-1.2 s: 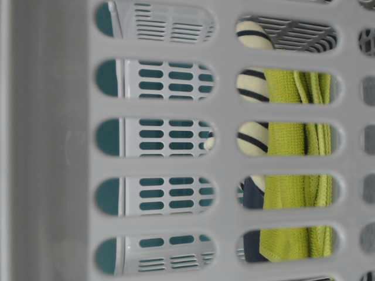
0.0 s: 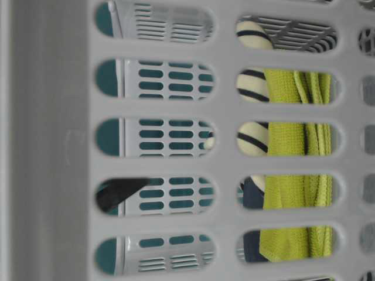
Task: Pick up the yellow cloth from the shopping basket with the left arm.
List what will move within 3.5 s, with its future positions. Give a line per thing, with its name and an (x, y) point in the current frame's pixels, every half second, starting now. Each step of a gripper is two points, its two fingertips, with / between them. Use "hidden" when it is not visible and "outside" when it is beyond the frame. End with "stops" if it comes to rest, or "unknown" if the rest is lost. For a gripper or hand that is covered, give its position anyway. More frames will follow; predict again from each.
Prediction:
yellow cloth: (296, 164) (297, 164) (298, 164) (207, 161) (85, 156) (75, 155) (82, 156) (83, 156)
robot gripper: (152, 179)/(146, 166) (216, 176)/(214, 163) (281, 173)/(281, 159) (206, 171)/(207, 159) (73, 168)/(73, 160) (62, 167)/(62, 159) (68, 168)/(68, 160) (69, 169)/(69, 160)

